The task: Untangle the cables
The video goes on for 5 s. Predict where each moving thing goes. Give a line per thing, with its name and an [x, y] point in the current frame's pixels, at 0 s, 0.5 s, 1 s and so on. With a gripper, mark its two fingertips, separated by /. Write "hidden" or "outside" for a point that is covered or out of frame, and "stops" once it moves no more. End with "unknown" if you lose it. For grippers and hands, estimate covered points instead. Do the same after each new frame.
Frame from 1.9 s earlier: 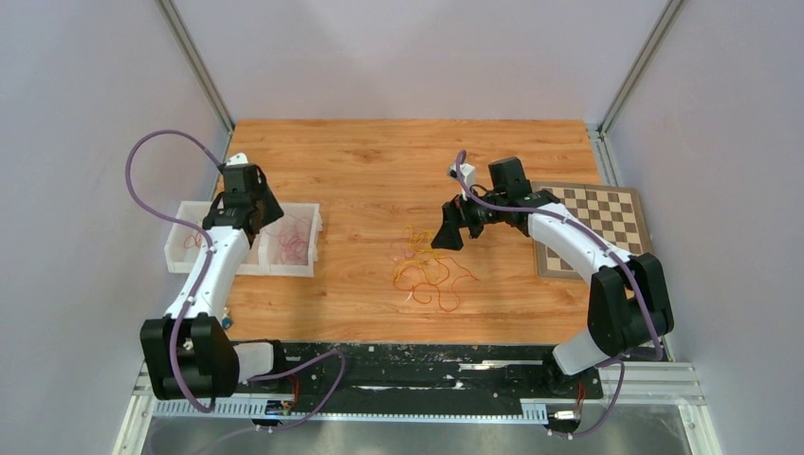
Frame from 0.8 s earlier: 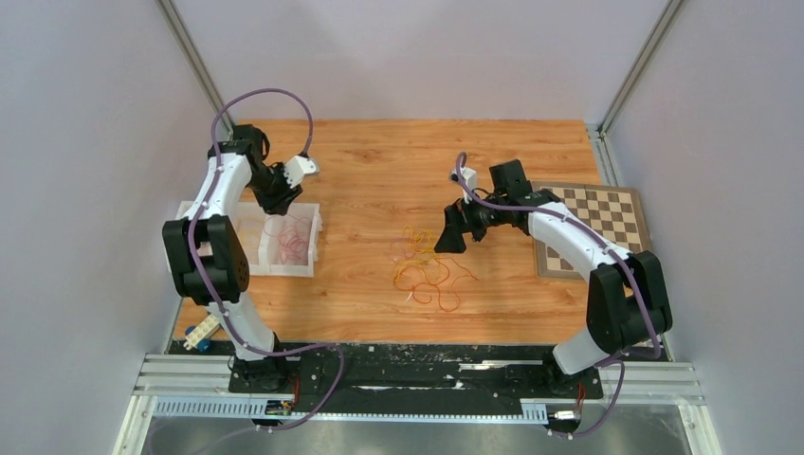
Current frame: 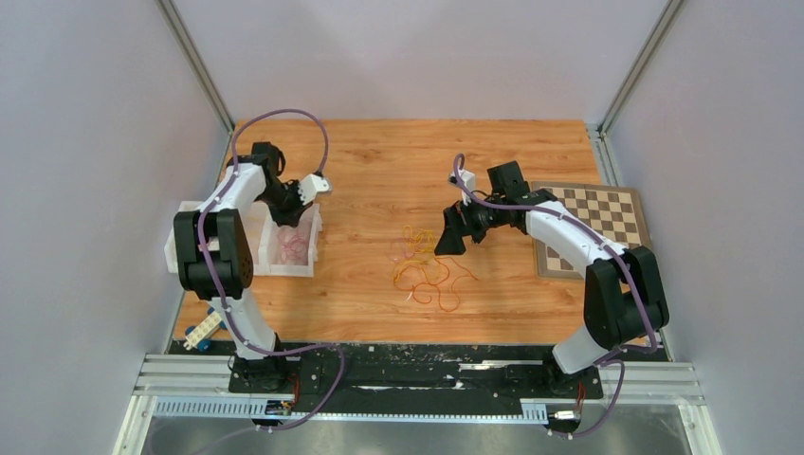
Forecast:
orange cable: [431, 280] [431, 280] [431, 280] [431, 280] [431, 280] [431, 280] [426, 253] [424, 243] [424, 238] [413, 191] [398, 131]
robot's left gripper: [297, 226]/[297, 226] [299, 231]/[299, 231] [296, 232]/[296, 234] [285, 199]/[295, 216] [327, 183]/[342, 212] [389, 220]/[402, 249] [340, 173]/[364, 201] [400, 194]/[407, 231] [427, 201]/[434, 233] [444, 215]/[444, 215] [414, 113]/[414, 113]
robot's right gripper: [435, 251]/[451, 236] [436, 252]/[452, 237] [436, 252]/[452, 237] [435, 247]/[451, 231] [449, 263]/[467, 244] [467, 288]/[479, 272] [456, 241]/[456, 241] [441, 202]/[441, 201] [439, 198]/[439, 197] [440, 194]/[440, 193] [460, 178]/[478, 154]

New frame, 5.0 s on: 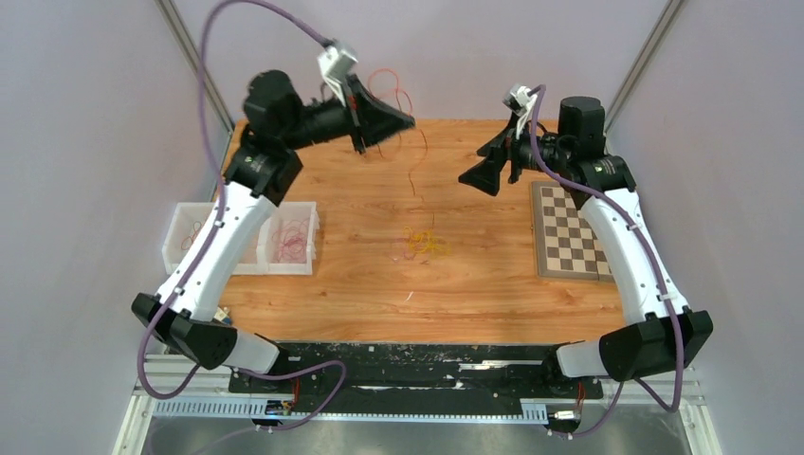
orange cable: [398, 131] [351, 138] [354, 126] [351, 116] [297, 78] [236, 89] [198, 145] [176, 184] [175, 207] [186, 227] [188, 237]
yellow cable: [426, 244] [393, 219] [389, 211] [384, 214] [394, 224] [409, 230] [413, 237] stops
pink cable: [407, 249] [406, 245] [403, 243] [401, 241] [403, 241] [414, 245] [423, 251] stops
robot's left gripper: [417, 124]/[417, 124] [366, 126]/[366, 126] [371, 116]/[371, 116] [368, 96]/[368, 96] [322, 61]/[322, 61] [229, 13]/[229, 13] [206, 118]/[206, 118] [160, 144]/[160, 144] [165, 170]/[165, 170] [176, 199]/[176, 199] [193, 228]/[195, 228]
robot's right gripper: [458, 178]/[475, 153] [458, 196]/[475, 177] [403, 229]/[415, 205] [377, 231]/[391, 203] [390, 220]/[390, 219] [415, 228]/[416, 228] [416, 233]/[416, 232] [420, 240]/[421, 239] stops

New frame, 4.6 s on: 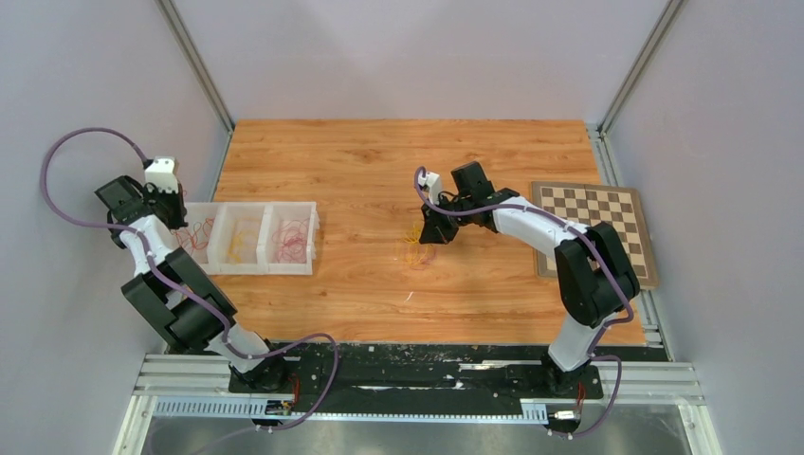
yellow cable: [416, 240] [416, 240] [416, 240] [421, 231] [423, 229] [436, 214] [439, 206] [442, 202] [416, 201] [381, 201] [376, 208]
pink cable: [423, 254] [423, 254] [424, 256] [426, 266] [425, 269] [437, 262] [437, 260] [436, 260] [438, 244] [440, 222] [428, 229]
robot's left gripper: [184, 211]/[184, 211] [188, 229]/[201, 230] [197, 199]/[229, 207] [342, 197]/[357, 223] [408, 222]/[416, 247] [410, 245]/[410, 245] [396, 219]/[407, 241] [434, 204]/[438, 213] [383, 227]/[383, 227] [363, 147]/[363, 147] [365, 153]/[365, 153]
robot's right gripper: [420, 241]/[421, 240] [421, 243]/[421, 243] [423, 241]/[423, 240] [419, 199]/[419, 198] [415, 193]/[415, 192] [432, 157]/[433, 156] [443, 148]/[443, 147] [442, 151]/[442, 150] [528, 98]/[528, 97] [508, 143]/[509, 142] [424, 230]/[435, 217]

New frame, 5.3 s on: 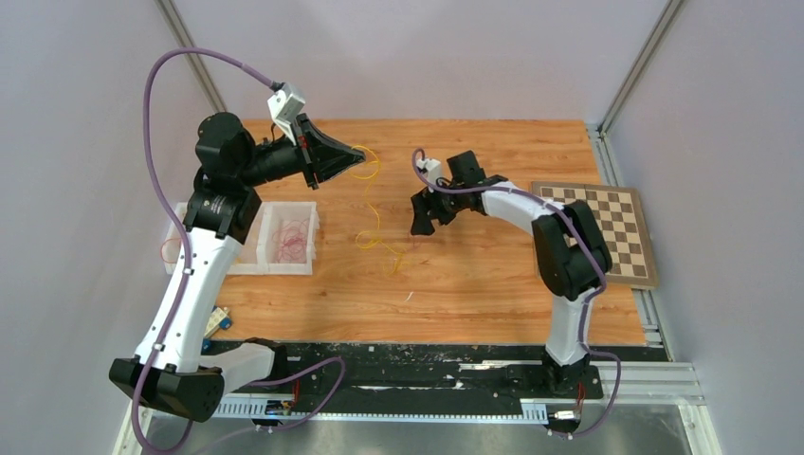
yellow cable: [374, 211] [360, 187] [345, 137] [378, 221] [390, 265] [401, 278] [402, 278] [398, 274] [376, 267] [361, 265] [361, 266]
pink cable: [421, 234] [431, 236] [481, 229] [465, 246] [455, 254] [455, 254] [455, 254] [467, 251] [488, 237] [523, 211] [537, 199]
robot's left gripper: [364, 154]/[364, 154] [322, 108]/[322, 108] [237, 25]/[237, 25] [348, 144]/[348, 144] [408, 230]/[408, 230] [413, 257]/[424, 271] [409, 266]/[418, 279] [409, 267]/[409, 267] [376, 246]/[376, 246] stops
robot's right gripper: [411, 233]/[428, 219] [423, 236]/[424, 235] [478, 222]/[479, 222] [461, 246]/[462, 245] [456, 253]/[457, 252] [456, 253]/[457, 253] [457, 254]/[457, 253] [462, 252]/[462, 252] [495, 229]/[496, 229] [503, 222]/[504, 222] [547, 188]/[548, 188]

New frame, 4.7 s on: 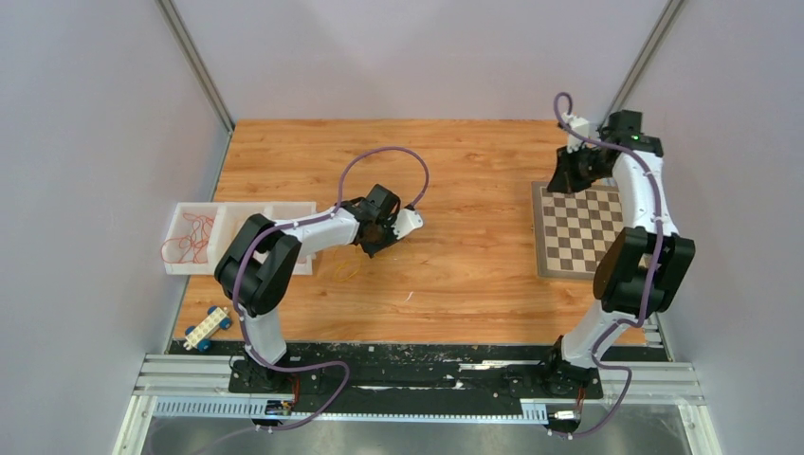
yellow cable: [361, 265] [361, 266] [361, 266] [361, 266] [364, 229] [318, 188] [238, 231] [236, 235] [238, 236] stops
pink cable: [545, 197] [530, 201] [523, 210] [519, 214] [505, 220] [485, 225] [479, 229] [477, 234] stops
robot's left gripper: [375, 249]/[375, 249] [377, 253]/[384, 266] [372, 239]/[385, 258] [373, 250]/[373, 250] [375, 210]/[375, 210] [293, 145]/[293, 145] [219, 190]/[219, 190] [208, 200]/[208, 200] [221, 218]/[221, 218] [235, 244]/[235, 244] [237, 245]/[238, 245]
robot's right gripper: [546, 190]/[547, 190] [535, 194]/[536, 194] [527, 203]/[527, 203] [525, 206]/[526, 205] [507, 214]/[507, 214] [487, 217]/[487, 217] [479, 223]/[480, 223] [479, 228]/[480, 228] stops

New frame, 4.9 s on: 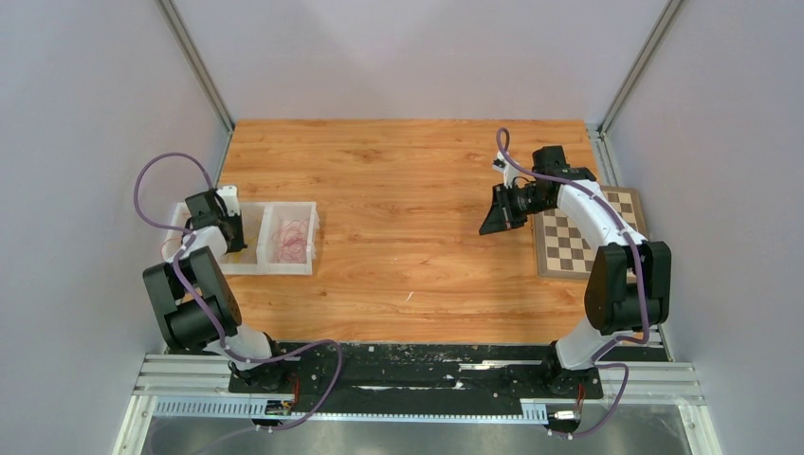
pink cable: [477, 235] [477, 234] [464, 223] [438, 228] [421, 233] [404, 222] [386, 208] [329, 202] [300, 215] [292, 226] [290, 234]
robot's left gripper: [237, 244]/[237, 244] [223, 232]/[242, 231] [231, 192]/[264, 197] [375, 208]/[386, 237] [421, 253]/[426, 269] [387, 217]/[387, 217] [356, 178]/[356, 178] [317, 172]/[317, 172] [302, 186]/[302, 186] [282, 191]/[282, 191] [279, 215]/[279, 215]
robot's right gripper: [480, 232]/[480, 232] [480, 232]/[480, 232] [476, 224]/[476, 224] [437, 236]/[437, 236] [431, 240]/[431, 240] [452, 234]/[453, 234] [457, 236]/[465, 231] [456, 230]/[469, 219] [474, 192]/[483, 172] [474, 208]/[483, 188] [474, 209]/[482, 190]

